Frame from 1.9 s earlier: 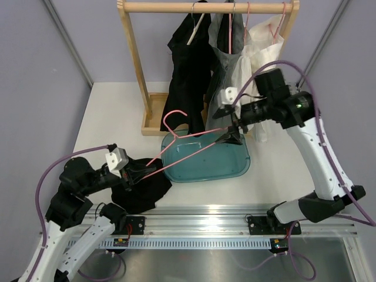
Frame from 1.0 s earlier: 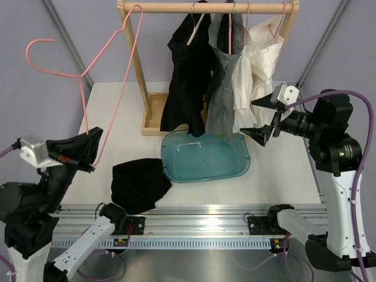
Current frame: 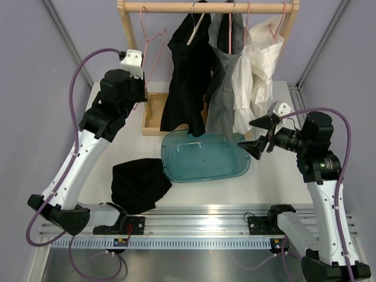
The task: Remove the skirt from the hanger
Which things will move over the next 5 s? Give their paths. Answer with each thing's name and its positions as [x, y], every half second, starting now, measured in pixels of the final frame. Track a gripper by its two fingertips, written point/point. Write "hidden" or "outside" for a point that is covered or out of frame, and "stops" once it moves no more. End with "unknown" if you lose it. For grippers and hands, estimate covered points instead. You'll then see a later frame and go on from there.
pink wire hanger: [149, 54] [142, 46] [136, 40] [145, 45] [144, 39] [143, 43] [142, 47] [144, 48] [143, 48] [145, 48] [147, 48]
small black skirt: [139, 184] [139, 184] [139, 184] [139, 184] [139, 184] [139, 184] [139, 184] [139, 184] [141, 182] [146, 162] [162, 133]
robot's left gripper: [141, 82]/[142, 82] [135, 79]/[136, 79] [134, 65]/[134, 65] [138, 74]/[139, 74] [131, 80]/[146, 82] [112, 95]/[137, 97] [114, 150]/[136, 143] [109, 176]/[128, 163] [125, 179]/[131, 174] [137, 147]/[138, 147] [156, 98]/[156, 98]
robot's right gripper: [239, 143]/[249, 123] [238, 147]/[248, 127] [236, 151]/[246, 131] [239, 153]/[250, 135] [242, 155]/[252, 136] stops

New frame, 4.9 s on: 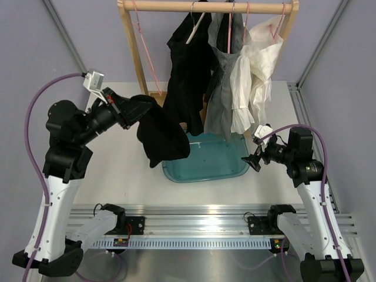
small black skirt: [161, 133] [173, 134] [185, 136] [191, 152] [193, 157] [196, 158] stops
large black pleated skirt: [188, 76] [188, 75] [188, 73] [188, 74] [189, 75] [188, 75] [188, 74] [191, 71] [193, 67] [194, 63] [194, 58]
robot's left gripper: [152, 103]/[152, 103] [188, 99]/[189, 99] [188, 105]/[189, 105] [186, 137]/[189, 138] [174, 123]/[188, 134] [156, 51]/[177, 62] [183, 25]/[192, 27] [186, 30]/[192, 31] [187, 36]/[196, 38] [187, 38]/[194, 40] [191, 41]/[192, 41]

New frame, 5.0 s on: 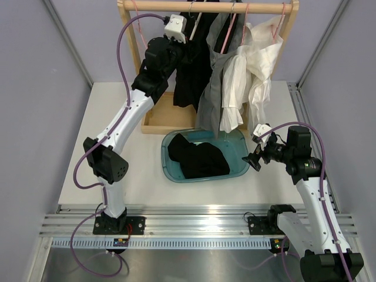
pink wire hanger: [148, 48] [148, 48] [147, 48] [145, 48] [144, 47] [140, 48] stops
cream plastic hanger: [196, 25] [193, 25] [189, 26] [187, 51] [176, 77] [177, 130] [180, 146] [183, 158] [180, 152] [183, 145] [169, 134]
large black pleated skirt: [194, 58] [194, 61] [191, 63] [186, 82] [177, 105] [171, 145] [173, 150] [176, 153] [174, 153] [173, 154] [179, 157]
robot's left gripper: [192, 41]/[192, 42] [191, 43]/[191, 43] [185, 42]/[186, 43] [181, 71]/[181, 71] [168, 96]/[168, 96] [164, 144]/[164, 145] [161, 167]/[161, 168] [167, 168]/[167, 168] [166, 164]/[167, 165] [163, 164]/[164, 165] [155, 165]/[156, 165]
robot's right gripper: [243, 158]/[253, 139] [243, 158]/[253, 139] [243, 158]/[253, 139] [243, 158]/[253, 139] [243, 158]/[253, 139] [241, 161]/[246, 139] [215, 137]/[222, 120] [200, 131]/[214, 119] [201, 139]/[212, 130] [211, 132]/[211, 132] [222, 132]/[222, 132]

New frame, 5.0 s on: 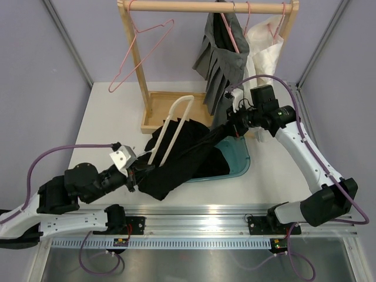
cream plastic hanger: [169, 134] [166, 129] [155, 115] [165, 129] [171, 144] [180, 165] [184, 175] [184, 174] [189, 163] [188, 158] [188, 158]
large black pleated skirt: [179, 157] [182, 169] [180, 174] stops
robot's left gripper: [155, 165]/[155, 165] [163, 156]/[164, 157] [158, 143]/[159, 143] [160, 133]/[161, 133] [173, 143]/[173, 144] [166, 184]/[166, 185] [170, 188]/[170, 188] [170, 186]/[170, 186] [168, 178]/[171, 189] [162, 175]/[165, 185] [160, 176]/[160, 176]
robot's right gripper: [222, 133]/[222, 133] [209, 154]/[209, 153] [204, 166]/[204, 158] [218, 163]/[218, 147] [228, 154]/[227, 132] [222, 151]/[218, 124] [214, 155]/[209, 137] [214, 156]/[213, 155] [219, 148]/[219, 147] stops

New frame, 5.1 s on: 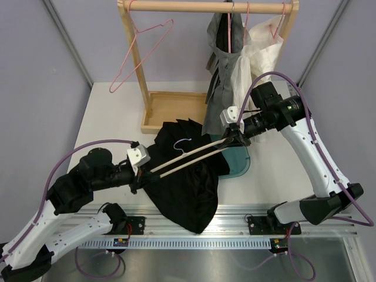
cream plastic hanger: [188, 159] [187, 164] [189, 164] [185, 167] [179, 170] [162, 151] [160, 98] [156, 53] [147, 36] stops
robot's left gripper: [160, 176]/[160, 176] [162, 184]/[162, 184] [167, 187]/[167, 188] [167, 185]/[167, 185] [157, 191]/[158, 192] [138, 171]/[139, 171] [150, 129]/[150, 129] [144, 74]/[145, 74] [144, 61]/[145, 61] [143, 57]/[144, 57] [140, 67]/[157, 70]
robot's right gripper: [218, 147]/[218, 146] [216, 150]/[215, 147] [215, 149]/[214, 146] [216, 154]/[212, 142] [221, 155]/[217, 134] [231, 146]/[234, 120] [235, 157]/[241, 139] [238, 159]/[246, 139] stops

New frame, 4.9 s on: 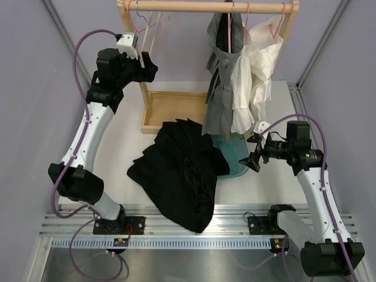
cream plastic hanger: [149, 33] [139, 42] [143, 41] stops
large black pleated skirt: [179, 173] [179, 173] [179, 173] [179, 173] [179, 174] [175, 172] [217, 136] [242, 128] [237, 142] [224, 145] [219, 152]
robot's left gripper: [141, 65]/[156, 67] [129, 106]/[150, 116] [136, 123]/[158, 134] [130, 122]/[152, 131] stops
robot's right gripper: [239, 161]/[247, 141] [239, 162]/[245, 142] [232, 156]/[238, 139] [195, 152]/[204, 134] [190, 162]/[198, 143] [194, 145]/[194, 145] [238, 75]/[238, 75] [244, 73]/[244, 73] [211, 110]/[211, 110] [190, 112]/[190, 112] [191, 146]/[192, 142]

